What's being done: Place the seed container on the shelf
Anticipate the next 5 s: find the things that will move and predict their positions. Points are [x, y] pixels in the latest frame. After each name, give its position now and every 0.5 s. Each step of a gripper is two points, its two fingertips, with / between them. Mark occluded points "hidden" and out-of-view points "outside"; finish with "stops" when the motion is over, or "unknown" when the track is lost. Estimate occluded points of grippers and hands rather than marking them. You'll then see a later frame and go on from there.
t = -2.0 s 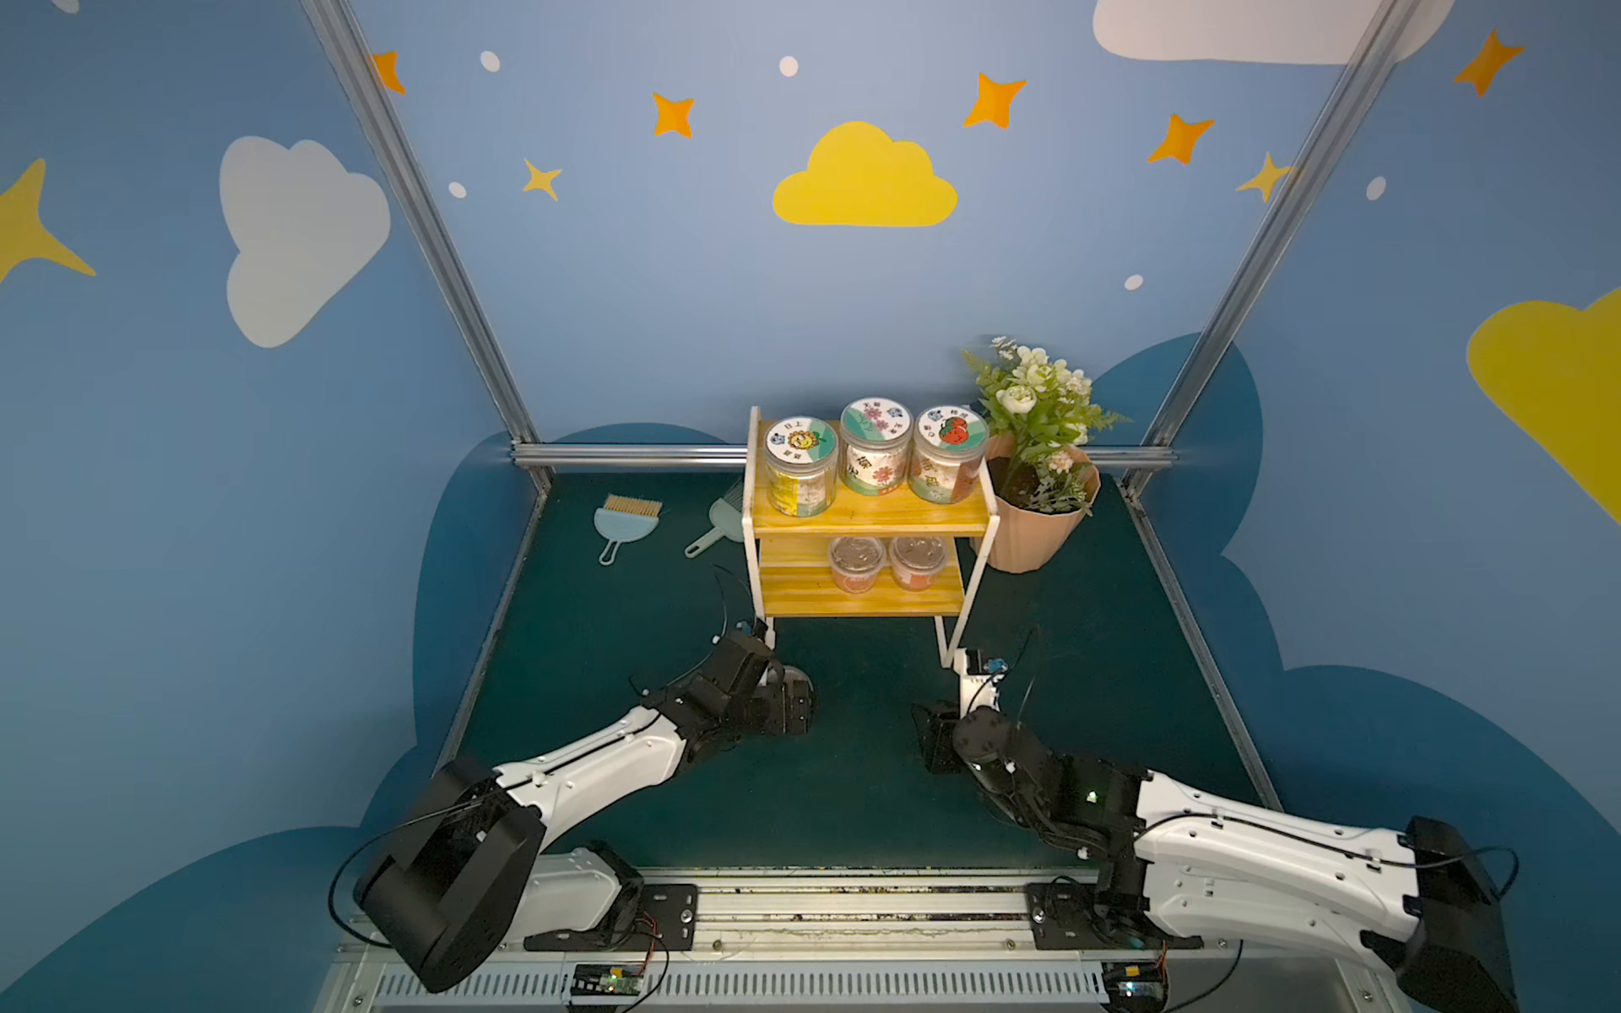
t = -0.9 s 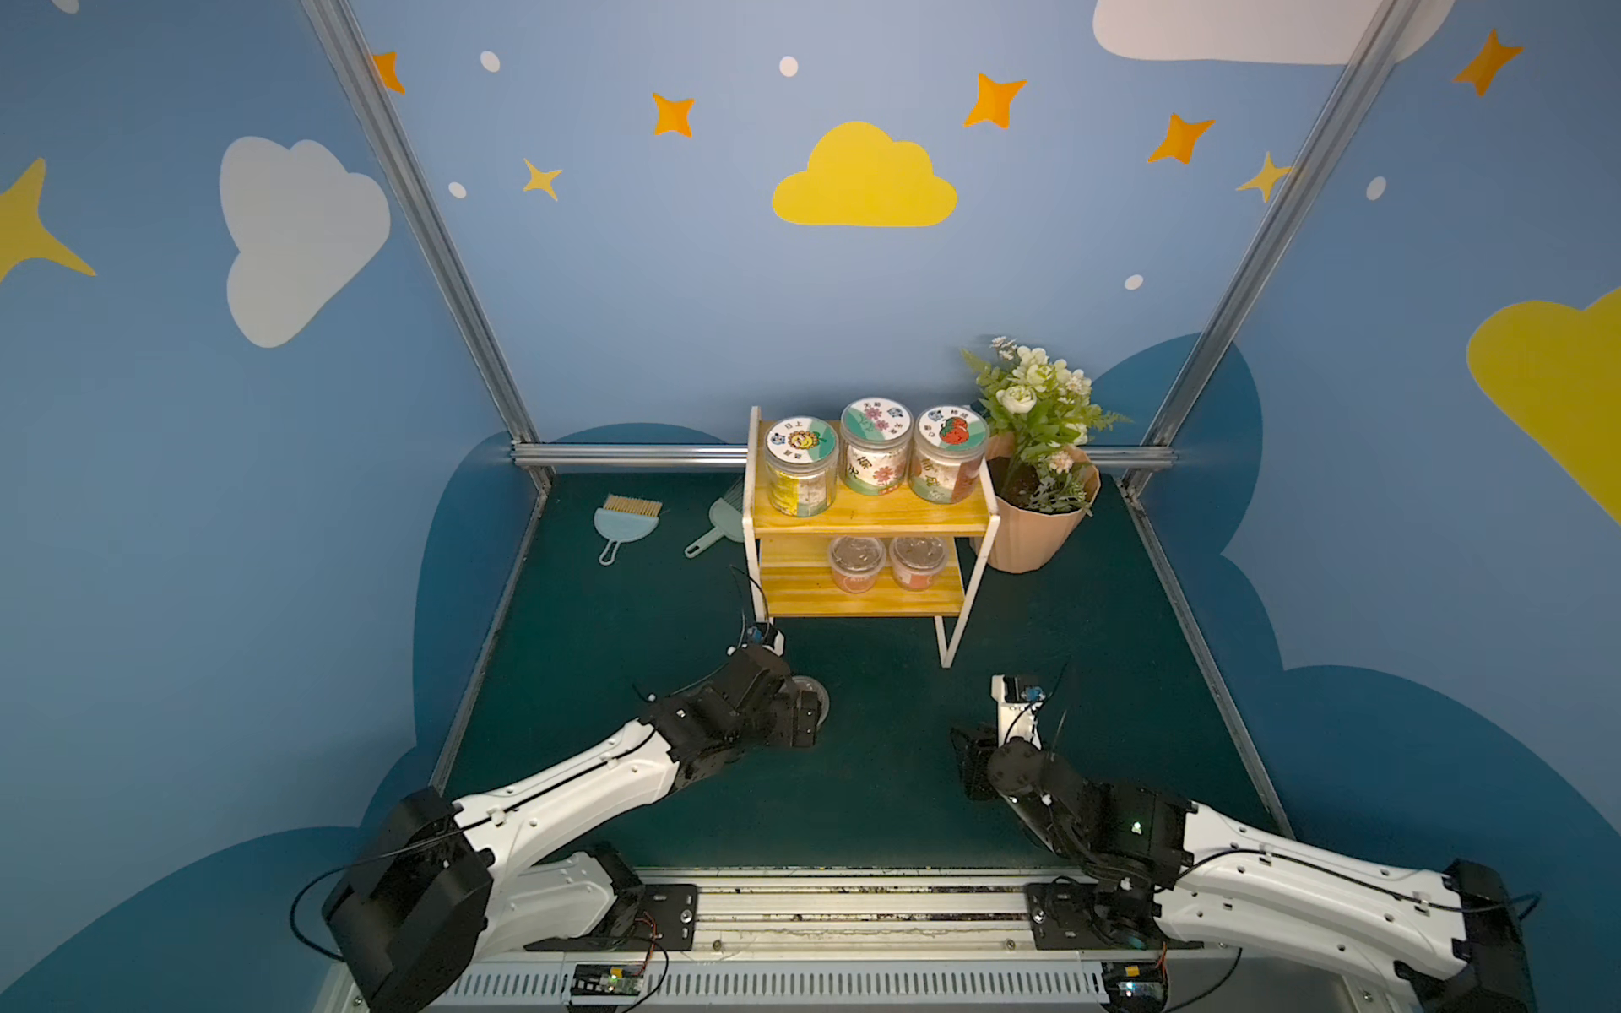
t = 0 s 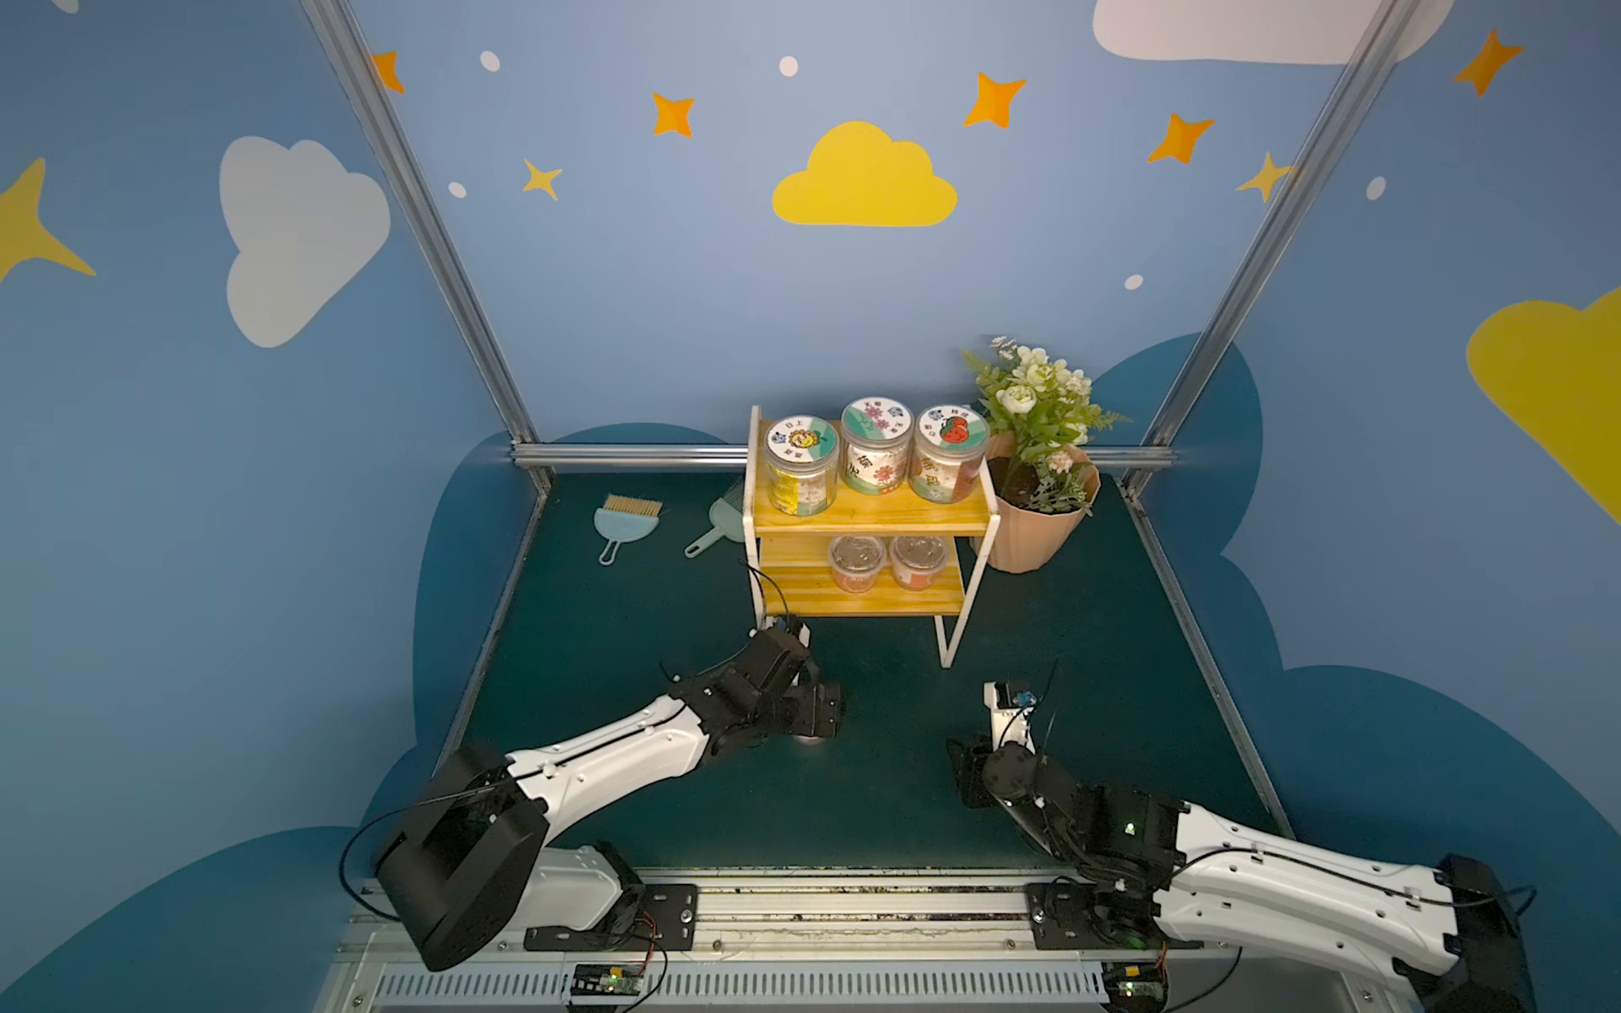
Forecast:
small clear lidded seed container: [810, 717] [810, 720] [810, 723] [810, 724] [809, 724] [806, 724] [806, 722] [808, 719] [810, 719] [821, 712] [809, 679]
left gripper: [838, 691]/[836, 729] [828, 695]/[825, 731] [817, 698]/[815, 734] [816, 694]/[810, 732] [825, 686]/[822, 726] [821, 677]/[820, 720] [803, 686]/[803, 730] [782, 708]/[782, 748] [759, 715]/[759, 756] [762, 694]/[761, 743] [772, 706]/[766, 760]
right gripper: [960, 788]/[950, 742] [915, 806]/[899, 763] [869, 823]/[848, 784] [838, 828]/[813, 790] [823, 810]/[802, 773] [809, 792]/[808, 758] [799, 770]/[821, 740] [788, 746]/[830, 721] [790, 745]/[833, 719] [801, 735]/[844, 710] [789, 702]/[832, 680]

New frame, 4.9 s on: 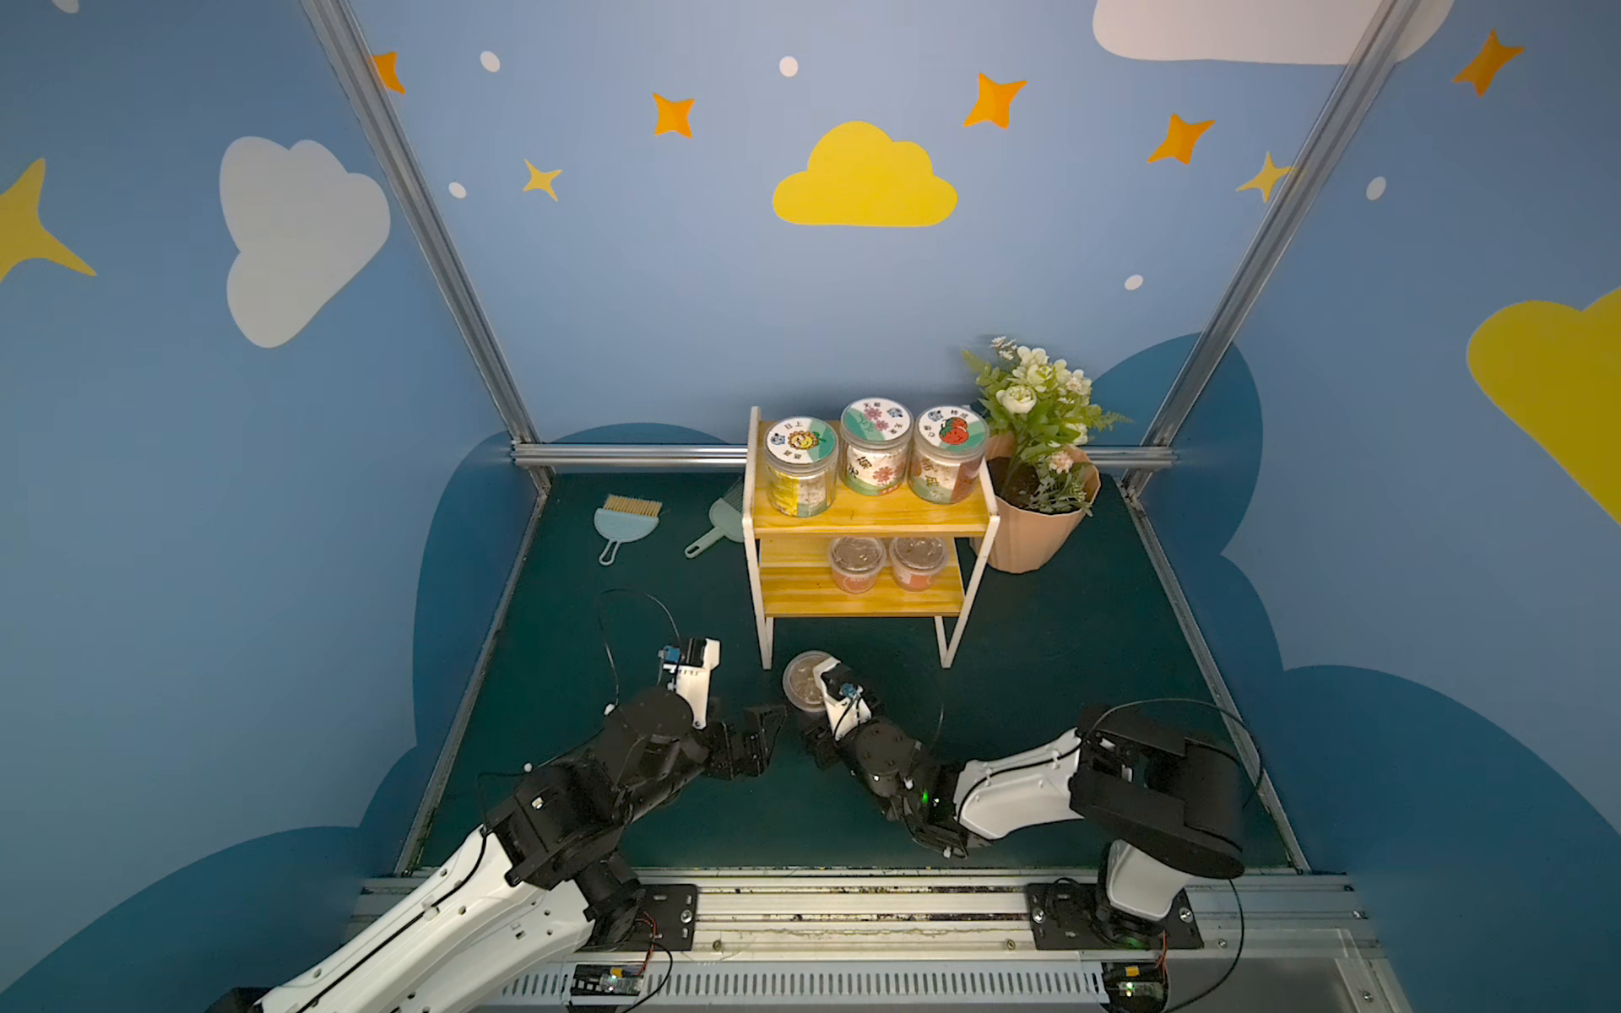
small clear lidded seed container: [810, 684] [798, 651] [793, 605] [795, 584] [795, 576] stops
left gripper: [773, 709]/[767, 762] [770, 689]/[755, 747] [766, 687]/[754, 746] [773, 680]/[760, 739] stops
right gripper: [790, 707]/[833, 684] [778, 676]/[823, 653] [773, 631]/[819, 610] [775, 609]/[821, 589] [772, 601]/[821, 584] [769, 592]/[821, 577] [765, 587]/[827, 579] [766, 606]/[833, 595] [789, 624]/[835, 616] [801, 612]/[837, 609] [794, 593]/[834, 593]

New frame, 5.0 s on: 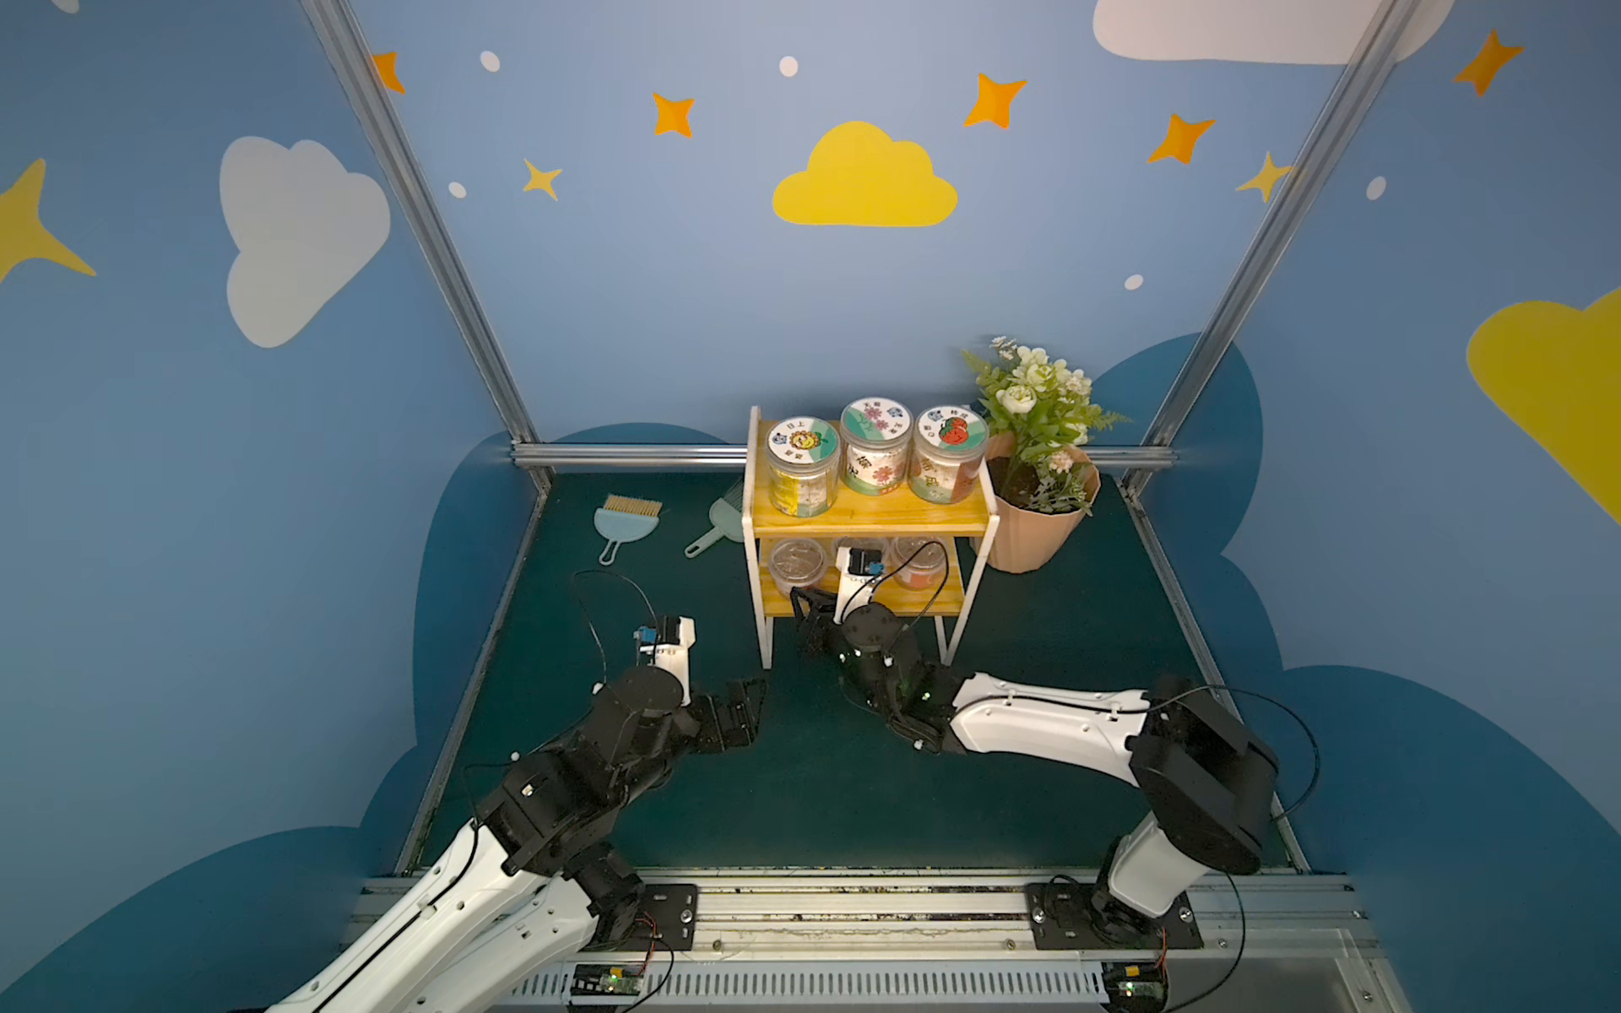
left gripper: [762, 679]/[755, 732] [762, 679]/[755, 732] [724, 678]/[722, 734] [689, 689]/[698, 743] [689, 687]/[701, 739] [674, 661]/[684, 712] [668, 639]/[676, 677] [678, 629]/[683, 665] stops
right gripper: [793, 593]/[833, 593] [805, 600]/[838, 600] [868, 663]/[881, 644] [946, 704]/[940, 655] [998, 700]/[995, 648] [1033, 686]/[1038, 640] [1055, 671]/[1062, 637] [1052, 664]/[1059, 634] [1038, 663]/[1045, 633] [1031, 662]/[1037, 631] [1031, 652]/[1038, 619]

